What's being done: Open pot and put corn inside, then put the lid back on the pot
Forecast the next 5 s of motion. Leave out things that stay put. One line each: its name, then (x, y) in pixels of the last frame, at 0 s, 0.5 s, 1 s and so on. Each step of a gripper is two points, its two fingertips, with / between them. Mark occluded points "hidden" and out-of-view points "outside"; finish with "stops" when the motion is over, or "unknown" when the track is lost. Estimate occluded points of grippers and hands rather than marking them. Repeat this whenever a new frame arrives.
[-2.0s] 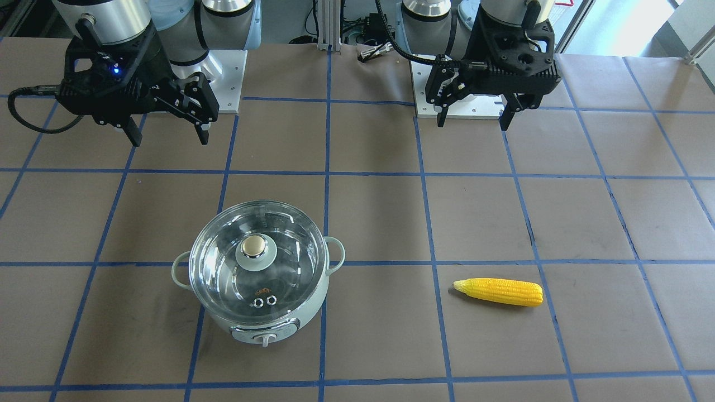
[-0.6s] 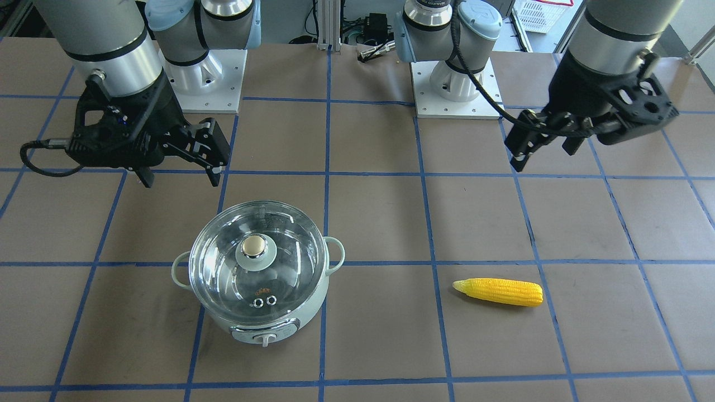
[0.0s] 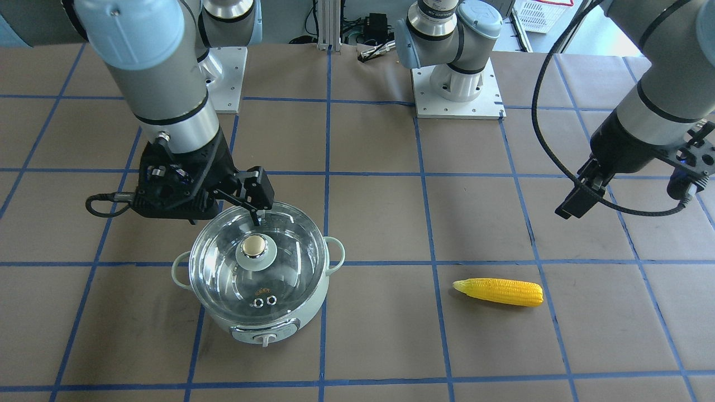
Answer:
glass pot lid: (258, 260) (258, 260) (258, 260) (258, 260) (258, 260) (224, 253) (183, 245) (143, 237) (71, 208) (13, 184) (14, 184)
yellow corn cob: (499, 291) (499, 291) (499, 291) (499, 291) (499, 291) (499, 291) (499, 291) (499, 291) (501, 288) (505, 279) (507, 256)
robot's left gripper: (566, 185)/(556, 225) (532, 242)/(535, 286) (535, 274)/(546, 319) (531, 281)/(543, 325) (523, 278)/(533, 321) (514, 268)/(522, 309) (511, 269)/(519, 309) (509, 270)/(515, 310) (509, 278)/(513, 302) (517, 271)/(520, 290) (533, 242)/(537, 256)
robot's right gripper: (269, 232)/(214, 230) (280, 248)/(229, 245) (280, 246)/(230, 243) (280, 246)/(233, 243) (276, 245)/(236, 244) (268, 246)/(243, 245) (262, 241)/(235, 240) (168, 221)/(138, 222) (39, 168)/(4, 172) (17, 162)/outside (19, 161)/outside

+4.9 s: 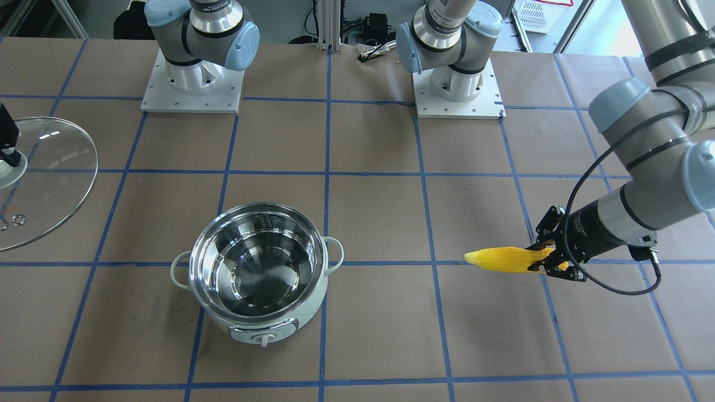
glass pot lid: (13, 184) (15, 182) (17, 181) (17, 180) (17, 180) (17, 181) (17, 182) (17, 182) (18, 182) (44, 193) (101, 220)
yellow corn cob: (513, 259) (489, 248) (455, 241) (396, 245) (345, 248) (311, 248) (277, 249) (266, 257) (266, 269) stops
robot's left gripper: (531, 247)/(534, 262) (516, 236)/(519, 250) (475, 234)/(475, 248) (400, 240)/(399, 253) (329, 250)/(326, 263) (294, 243)/(290, 256) (283, 246)/(279, 259) (278, 241)/(274, 259) (277, 226)/(270, 258) (286, 218)/(264, 250) (344, 239)/(312, 259)
robot's right gripper: (18, 161)/outside (20, 161)/outside (23, 157)/outside (23, 157)/outside (22, 157)/outside (21, 158)/outside (22, 158)/outside (22, 158)/outside (23, 158)/outside (48, 167)/(15, 172) (106, 195)/(74, 198)

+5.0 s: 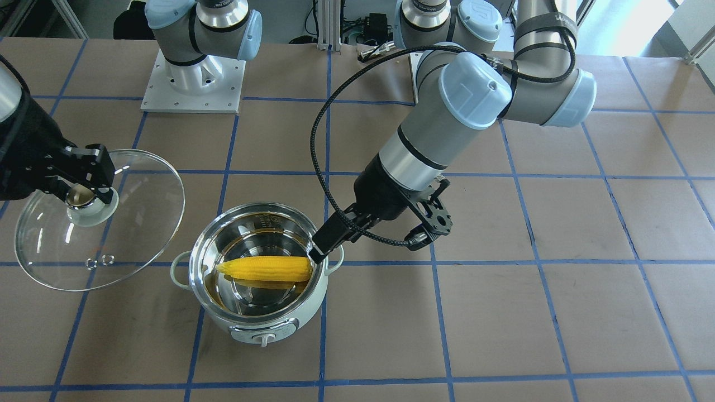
glass pot lid: (101, 220) (171, 243) (226, 260) (247, 265) (251, 263) (256, 261) stops
robot's left gripper: (344, 239)/(312, 259) (449, 235)/(405, 247) (474, 194)/(428, 205) (485, 176)/(437, 185) (518, 174)/(467, 182) (528, 170)/(476, 175) (530, 149)/(477, 154) (527, 146)/(475, 151) (524, 148)/(473, 152) (525, 151)/(473, 156) (524, 155)/(472, 159)
robot's right gripper: (106, 195)/(74, 198) (186, 224)/(157, 222) (238, 245)/(212, 241) (258, 251)/(233, 245) (264, 252)/(240, 245) stops

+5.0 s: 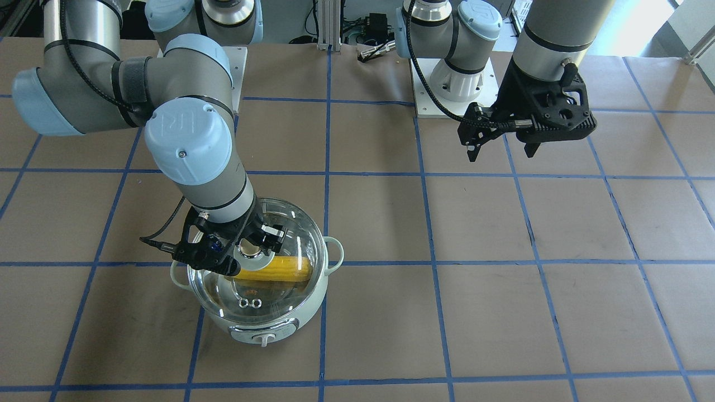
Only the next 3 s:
robot's right gripper: (268, 248)/(244, 241) (267, 248)/(243, 241) (273, 248)/(240, 239) (266, 244)/(220, 232) (219, 175)/(161, 171) (208, 119)/(146, 124) (208, 117)/(146, 124)

